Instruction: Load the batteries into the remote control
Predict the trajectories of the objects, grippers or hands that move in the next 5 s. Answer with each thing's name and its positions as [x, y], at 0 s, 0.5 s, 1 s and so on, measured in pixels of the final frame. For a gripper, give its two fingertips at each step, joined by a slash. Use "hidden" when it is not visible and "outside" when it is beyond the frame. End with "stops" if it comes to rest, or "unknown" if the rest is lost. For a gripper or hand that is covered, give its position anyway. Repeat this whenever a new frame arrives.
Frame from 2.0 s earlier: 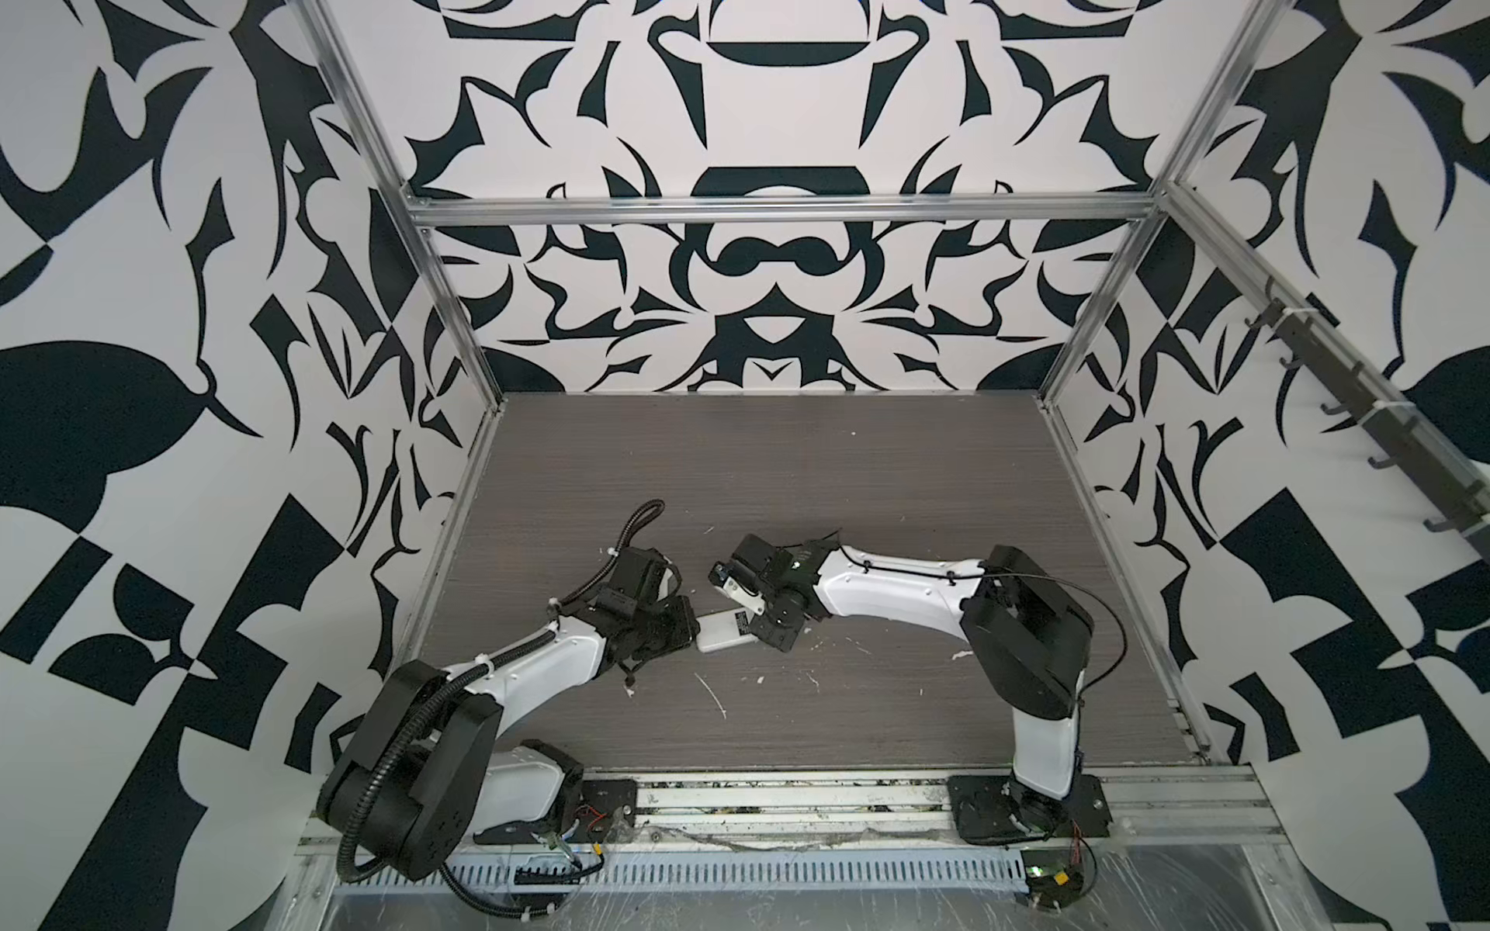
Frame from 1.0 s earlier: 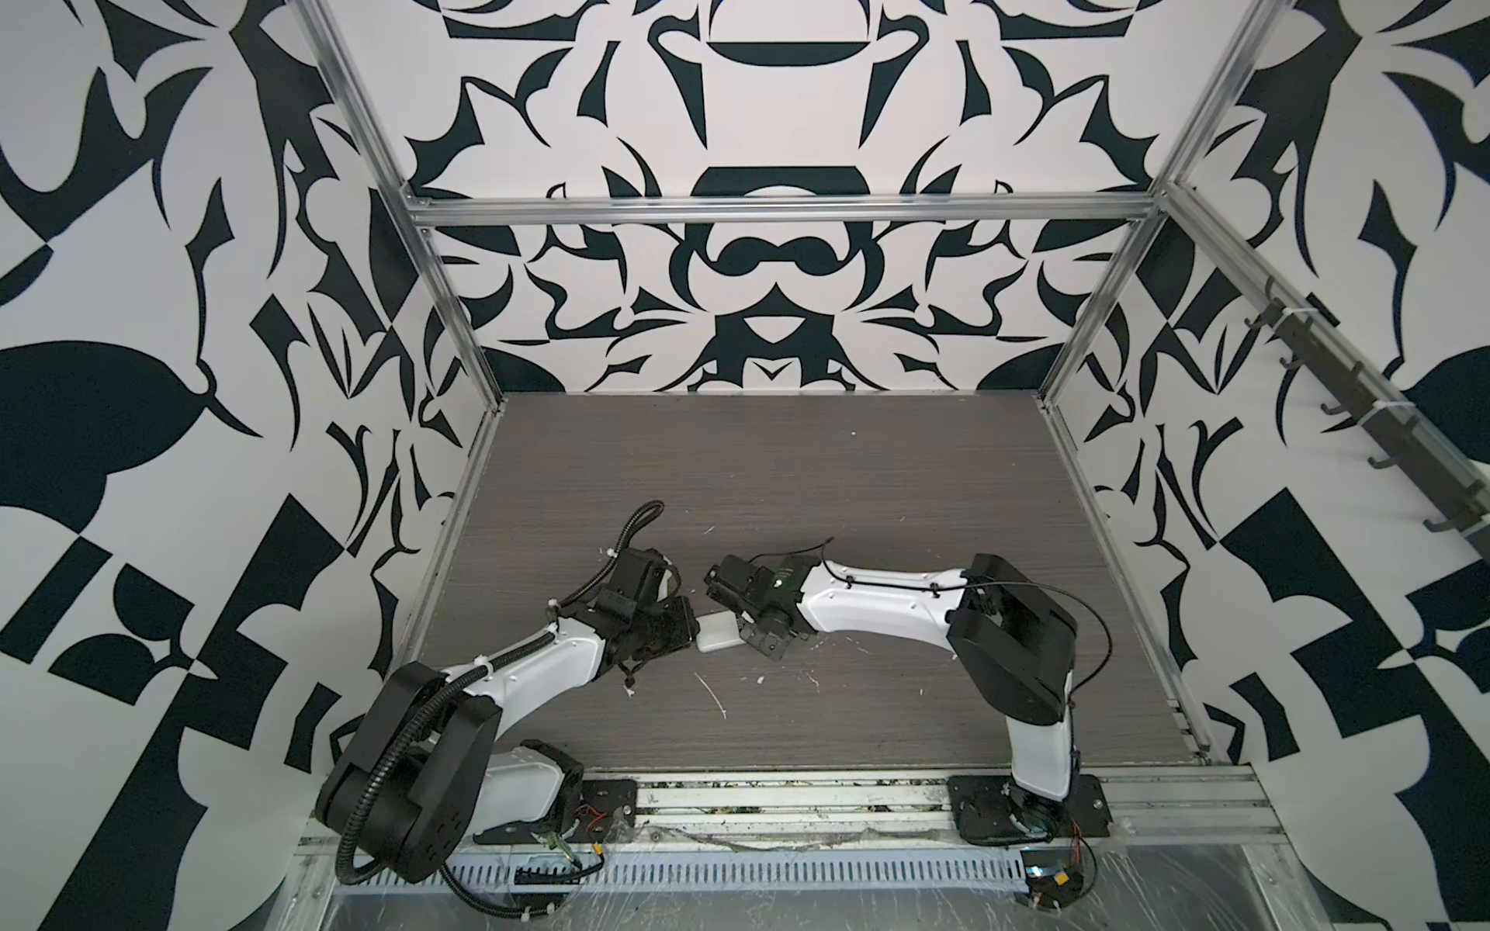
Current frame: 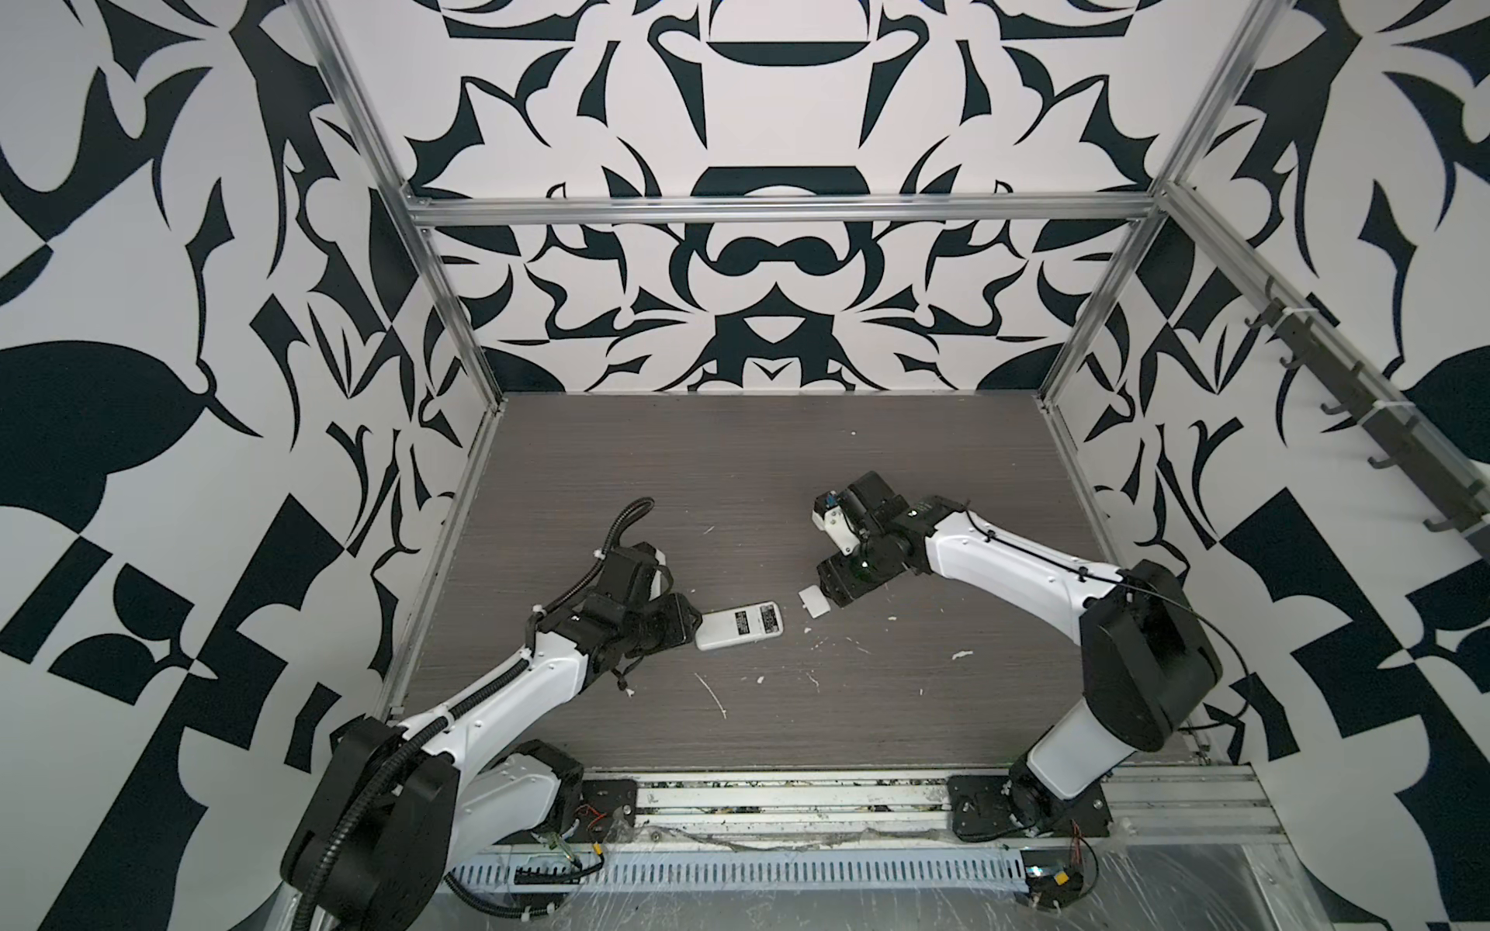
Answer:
white battery cover: [815, 600] [815, 600] [815, 600] [821, 616] [817, 641] hidden hidden hidden hidden hidden hidden
robot's left gripper: [681, 625]/[701, 619] [672, 633]/[695, 626] [671, 635]/[695, 627] [671, 634]/[695, 627] [671, 634]/[695, 627] [671, 634]/[695, 627] [670, 635]/[694, 628] [674, 638]/[697, 631] [689, 660]/[714, 655] [702, 659]/[727, 655] [707, 647]/[730, 644]
robot's right gripper: [823, 592]/[857, 572] [782, 577]/[814, 560] [776, 594]/[804, 578] [790, 608]/[812, 595] [805, 636]/[827, 621] [803, 657]/[833, 632] [795, 667]/[838, 636] [796, 669]/[835, 642] stops

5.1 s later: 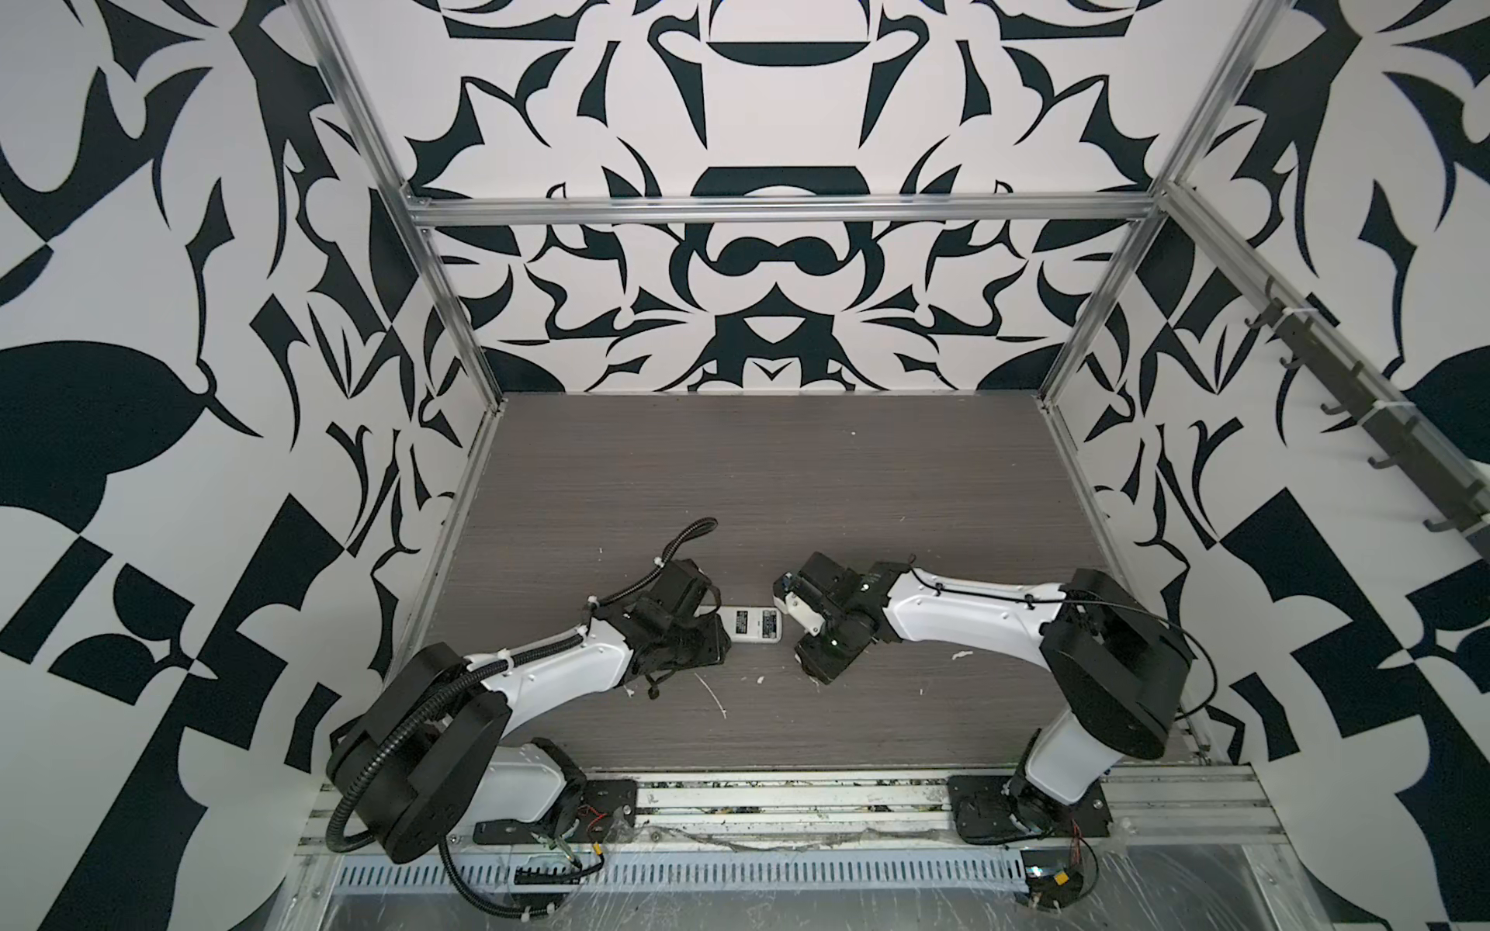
robot's left gripper: [706, 646]/[728, 642] [701, 642]/[721, 638] [689, 636]/[709, 629] [679, 640]/[699, 631] [680, 640]/[699, 630] [679, 644]/[698, 634] [679, 645]/[698, 634] [680, 646]/[698, 636] [684, 641]/[698, 633] stops
robot's right gripper: [807, 670]/[827, 650] [806, 662]/[822, 639] [775, 643]/[784, 616] [774, 646]/[778, 618] [781, 639]/[782, 612] stops

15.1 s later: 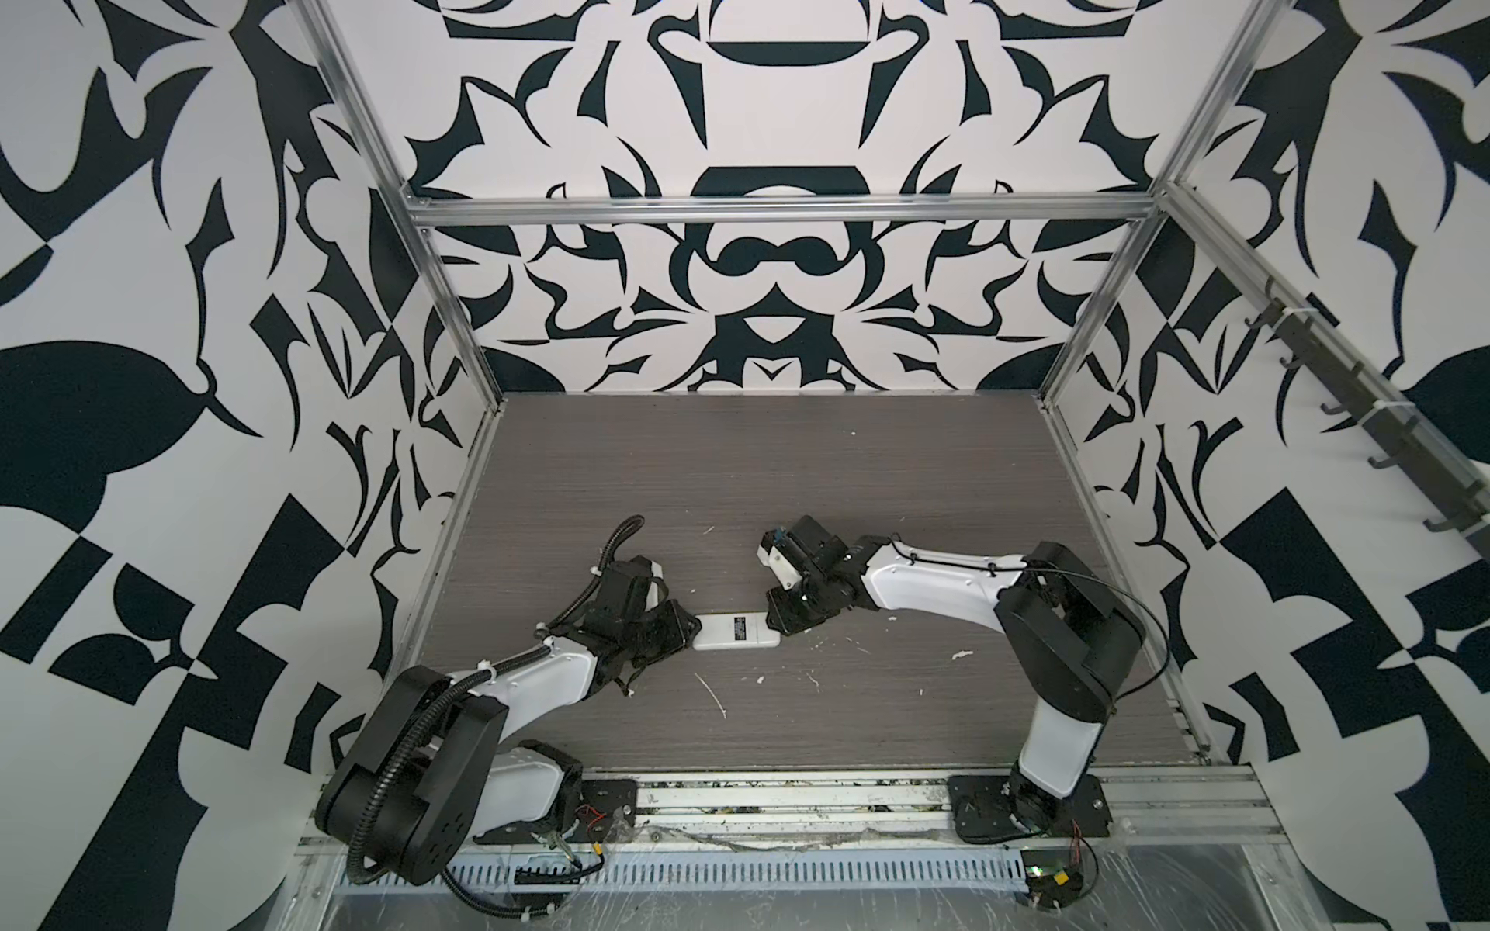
robot's left gripper: [692, 632]/[702, 627] [691, 635]/[700, 630] [689, 642]/[699, 638] [684, 645]/[695, 640] [669, 634]/[684, 625] [655, 619]/[670, 610] [656, 623]/[669, 613] [653, 622]/[665, 612] [650, 618]/[659, 608] stops
robot's right gripper: [767, 626]/[777, 622] [764, 626]/[777, 621] [762, 636]/[780, 626] [761, 639]/[778, 614] [745, 652]/[754, 610] [751, 661]/[756, 618] [745, 660]/[747, 616] [746, 655]/[746, 611] [745, 648]/[745, 609] [742, 638]/[742, 610] [740, 641]/[741, 623]

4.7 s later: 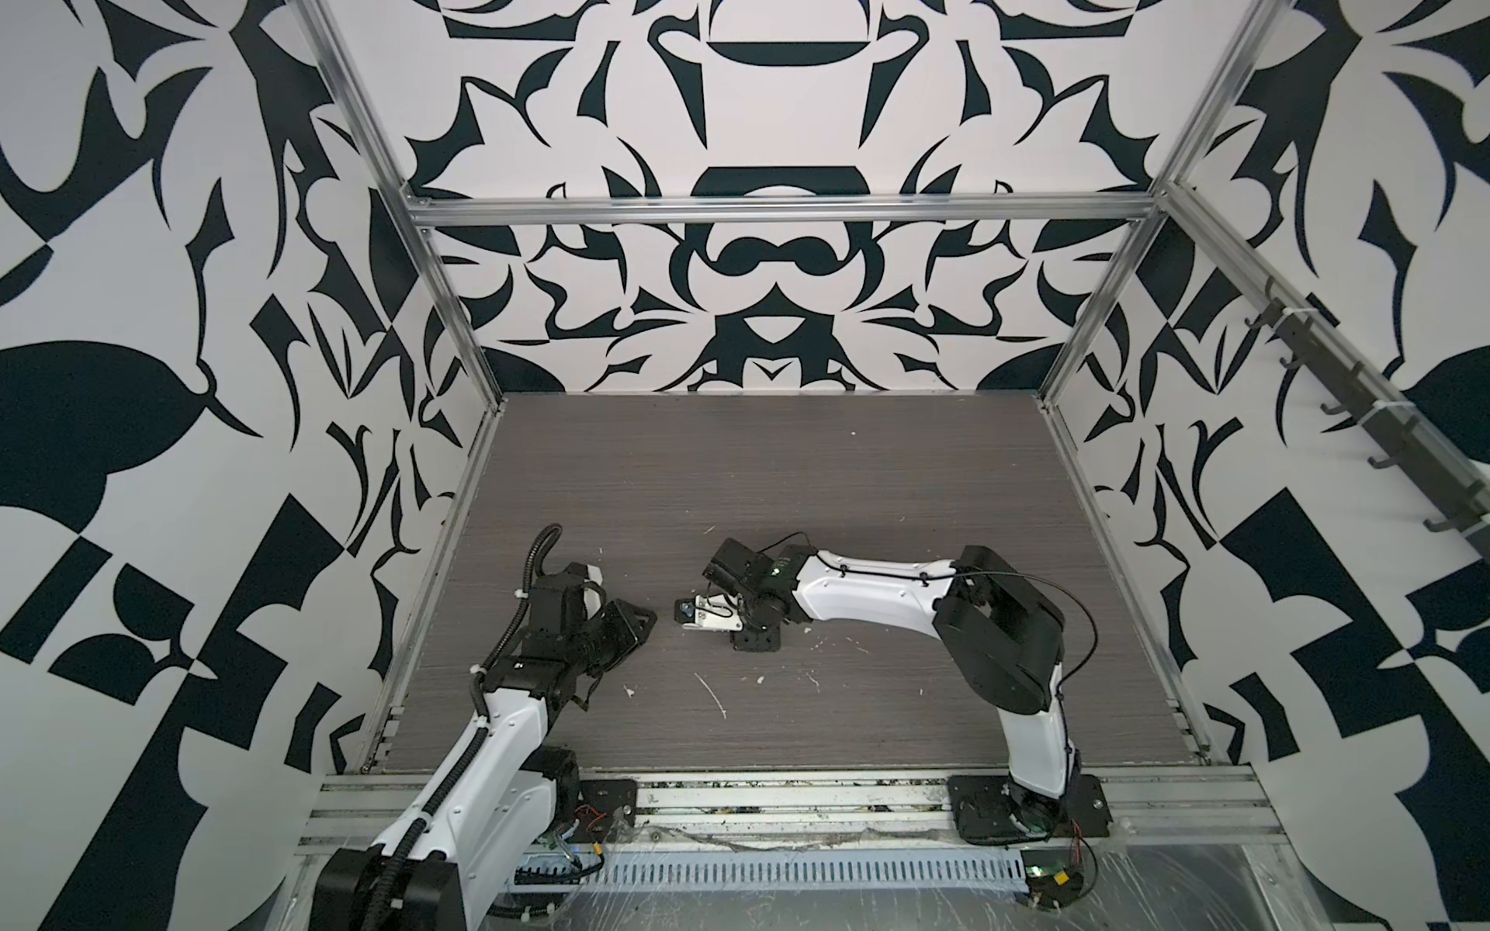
robot's left gripper: [645, 624]/[654, 616] [642, 625]/[652, 617] [642, 625]/[653, 617] [641, 627]/[654, 617] [640, 629]/[654, 617] [640, 629]/[654, 617] [664, 640]/[676, 632] [694, 637]/[702, 633] [707, 635]/[715, 631] [700, 631]/[708, 627] [696, 609]/[704, 605]
robot's right gripper: [742, 637]/[742, 617] [744, 635]/[747, 619] [747, 639]/[756, 610] [754, 654]/[767, 617] [742, 678]/[755, 638] [742, 681]/[755, 641] [768, 635]/[790, 601] [794, 615]/[822, 582] [803, 605]/[835, 572] stops

